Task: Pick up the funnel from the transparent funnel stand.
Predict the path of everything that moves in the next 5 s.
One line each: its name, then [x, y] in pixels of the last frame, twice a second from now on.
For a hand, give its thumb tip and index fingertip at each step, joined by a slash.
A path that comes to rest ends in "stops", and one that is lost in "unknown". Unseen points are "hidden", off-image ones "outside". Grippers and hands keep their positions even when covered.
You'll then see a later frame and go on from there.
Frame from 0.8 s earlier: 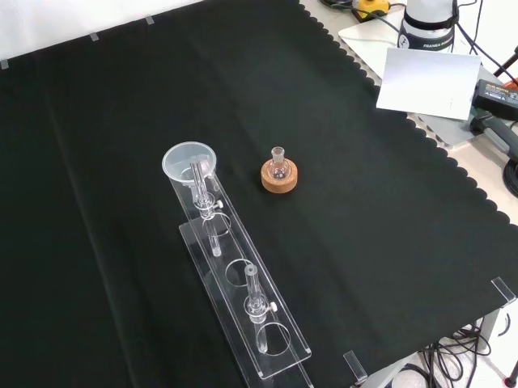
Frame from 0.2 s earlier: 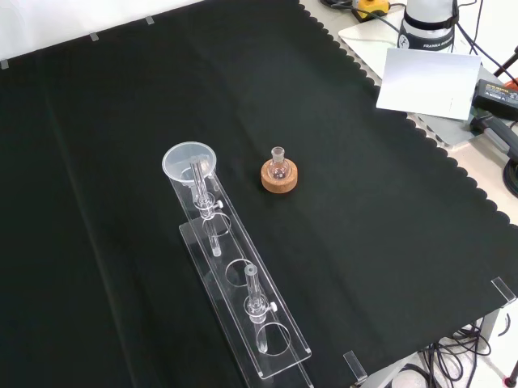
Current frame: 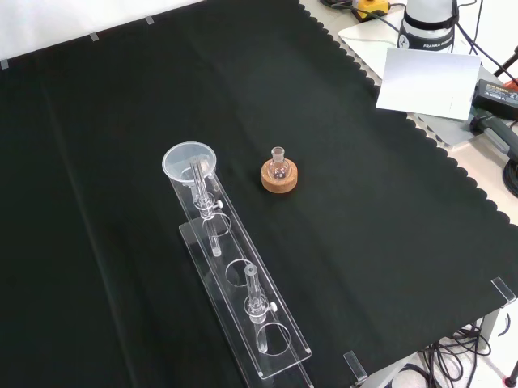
translucent plastic funnel: [189, 167] [189, 167] [189, 167] [189, 167] [189, 167] [189, 167] [189, 167] [189, 167] [189, 167] [189, 167] [193, 149]
white five-fingered robot hand: outside outside outside [240, 38]/[171, 21] [236, 65]/[163, 52] [227, 109]/[149, 103] [225, 147]/[142, 147] [229, 169]/[144, 170] [230, 176]/[146, 178] [226, 176]/[149, 178] [226, 160]/[154, 154]

